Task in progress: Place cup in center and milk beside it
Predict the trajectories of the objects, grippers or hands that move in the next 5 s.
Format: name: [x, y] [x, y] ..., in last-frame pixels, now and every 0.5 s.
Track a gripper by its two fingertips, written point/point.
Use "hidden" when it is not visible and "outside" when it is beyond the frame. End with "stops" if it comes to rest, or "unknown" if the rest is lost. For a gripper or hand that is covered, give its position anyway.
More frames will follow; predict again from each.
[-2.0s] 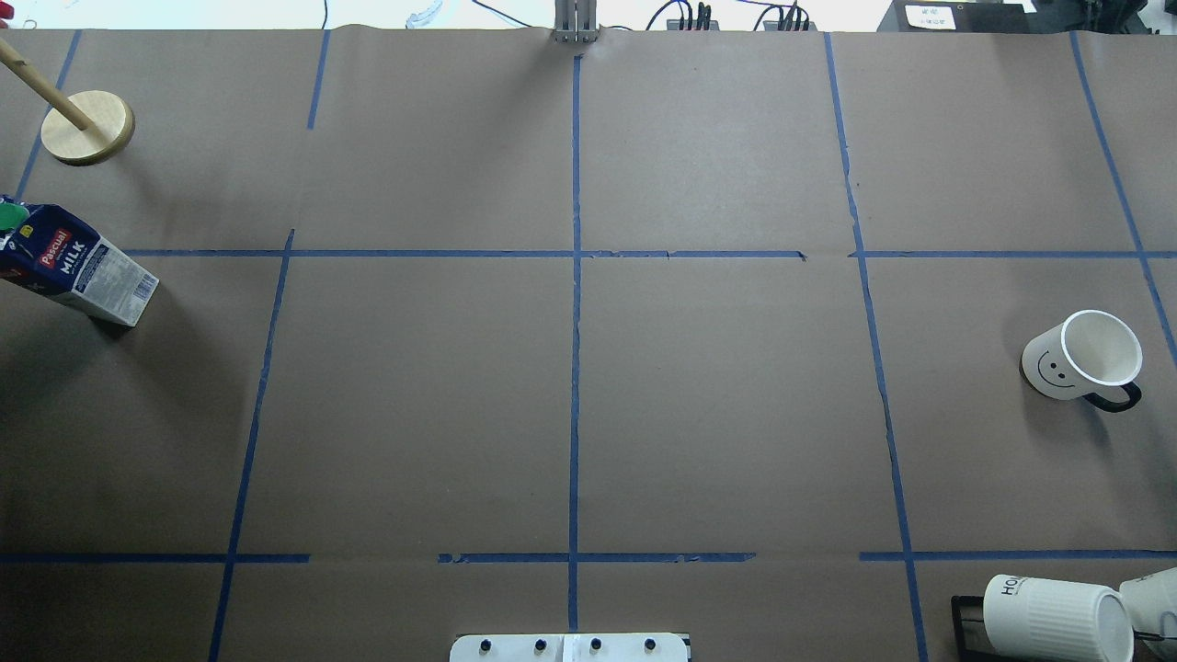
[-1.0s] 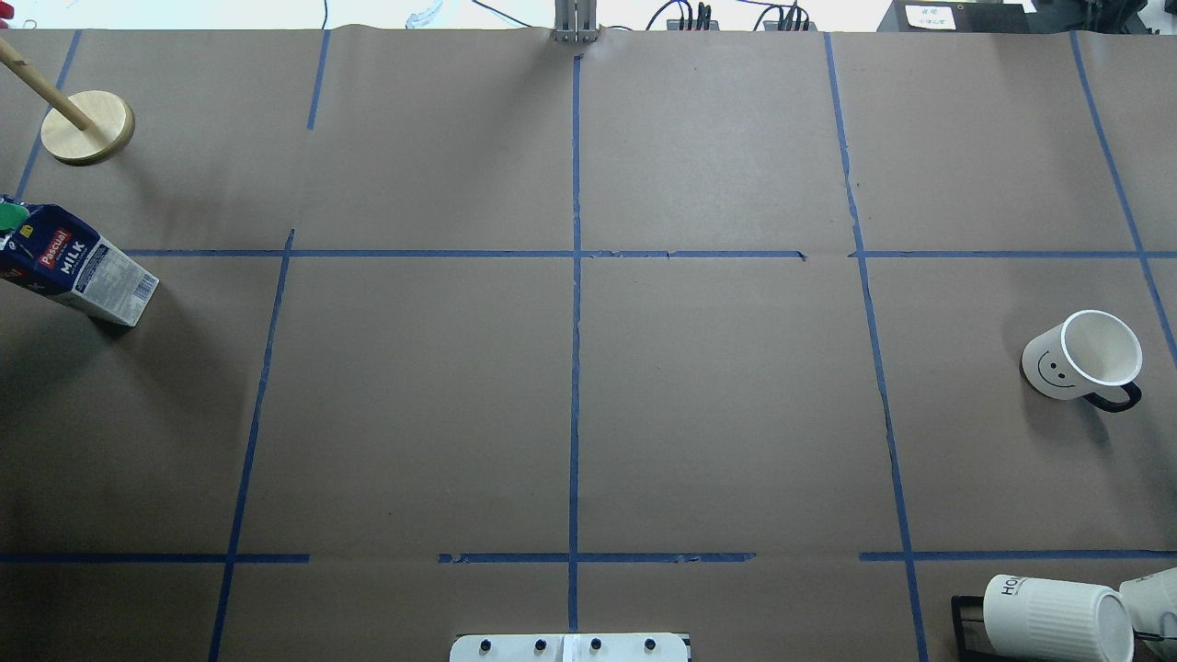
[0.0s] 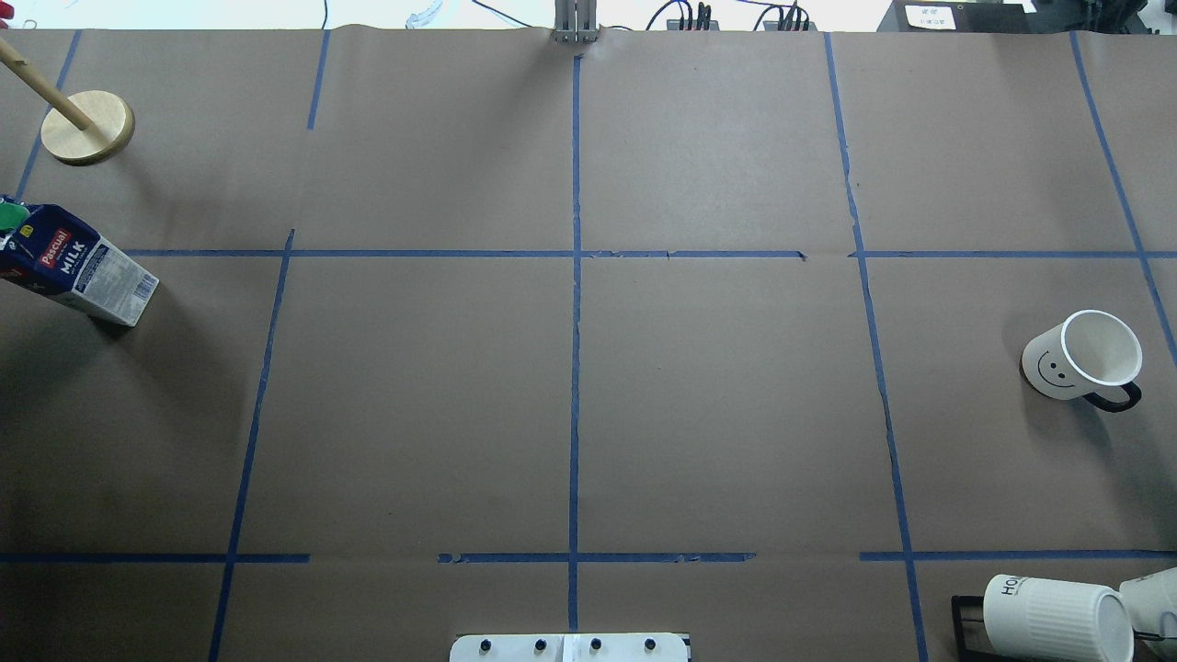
white mug with black handle: [1083, 359] [1083, 359] [1080, 358] [1003, 333] [789, 322] [660, 309] [619, 303] stops
robot's left gripper: outside outside outside outside outside outside outside outside outside outside/[5, 252] outside/[52, 247]
robot's right gripper: outside [1123, 332]/outside [1109, 346]/[1144, 339] [1079, 319]/[1083, 318] [821, 306]/[825, 305] [677, 289]/[681, 289] [653, 287]/[658, 287] [646, 285]/[652, 285] [647, 255]/[692, 254] [807, 199]/[874, 206] [898, 226]/[963, 226]

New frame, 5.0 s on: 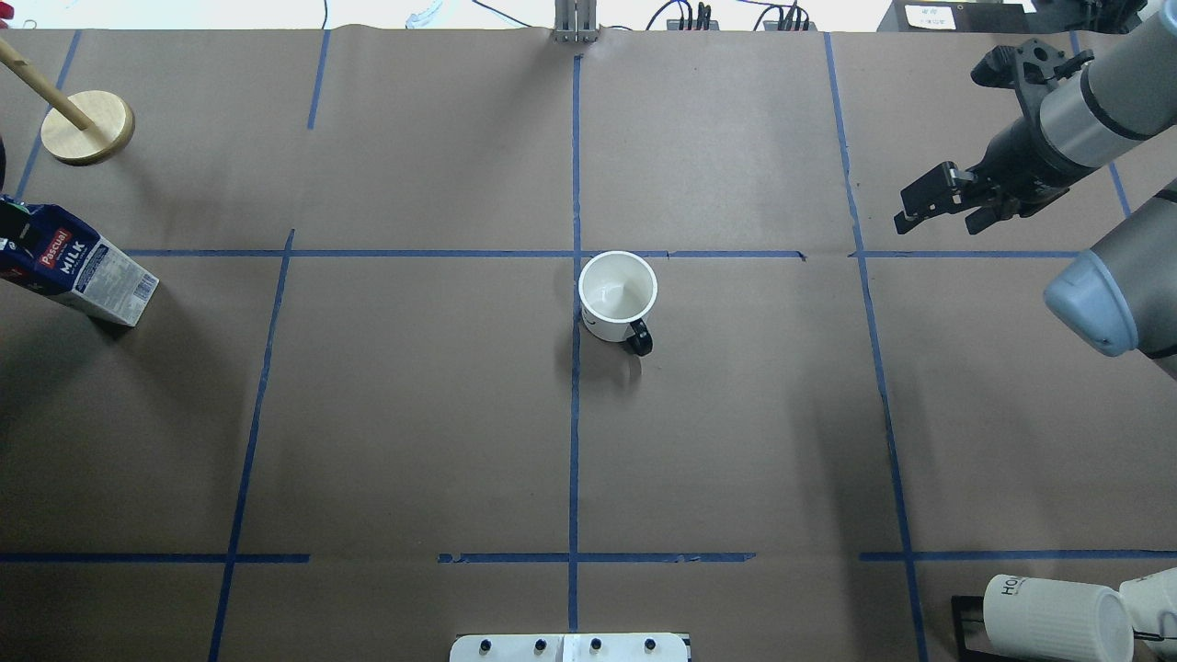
blue and white milk carton: [72, 263] [72, 263] [72, 263] [82, 268] [267, 274] [397, 278] [460, 279] [523, 279] [528, 279] stops
robot's left gripper: outside/[55, 245] [4, 211]/[72, 232] [9, 220]/[73, 237] [46, 235]/[75, 242] [172, 212]/[204, 209] [443, 250]/[478, 244] [502, 251]/[536, 245] [500, 252]/[533, 246] [504, 258]/[540, 253] [484, 255]/[564, 245] [352, 240]/[435, 234]
robot's right gripper: [899, 226]/[965, 227] [907, 232]/[972, 231] [909, 235]/[975, 234] [911, 237]/[977, 237] [921, 244]/[987, 245] [938, 252]/[1005, 253] [940, 253]/[1006, 253] [940, 253]/[1006, 254] [941, 254]/[1007, 255] [941, 253]/[1008, 253] [997, 242]/[1065, 241]

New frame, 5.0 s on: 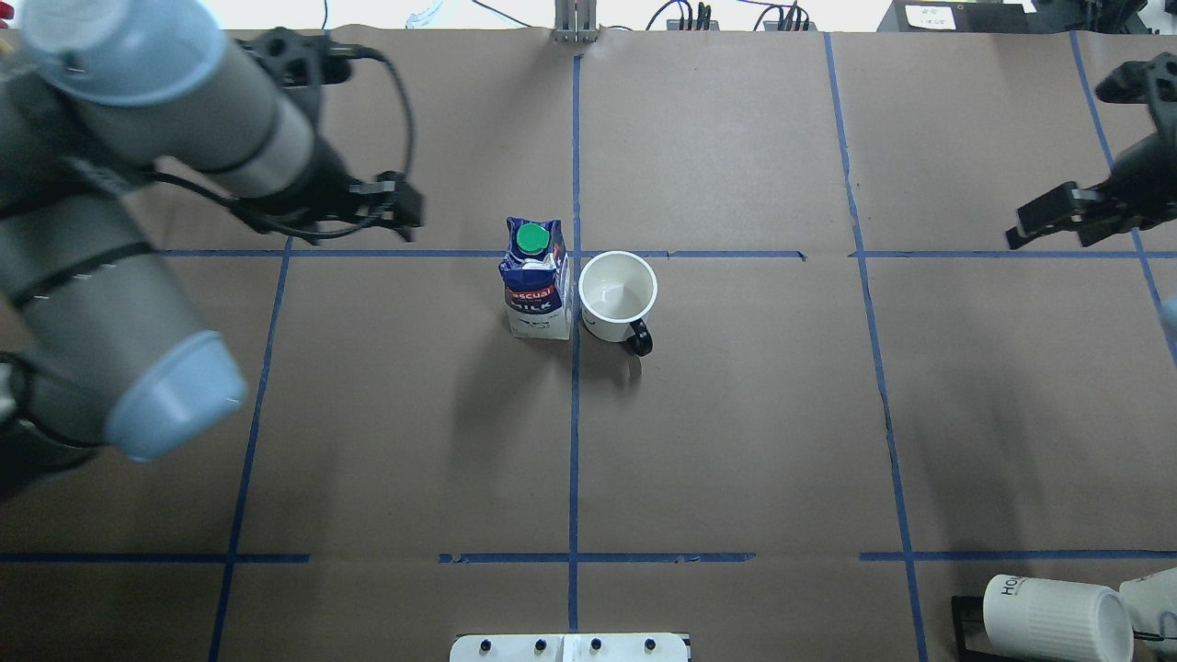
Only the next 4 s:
robot's left gripper: [330, 238]/[413, 234] [53, 199]/[130, 217] outside outside outside outside outside stops
robot's right gripper: [1010, 241]/[1077, 239] [1173, 224]/outside outside outside outside outside outside stops

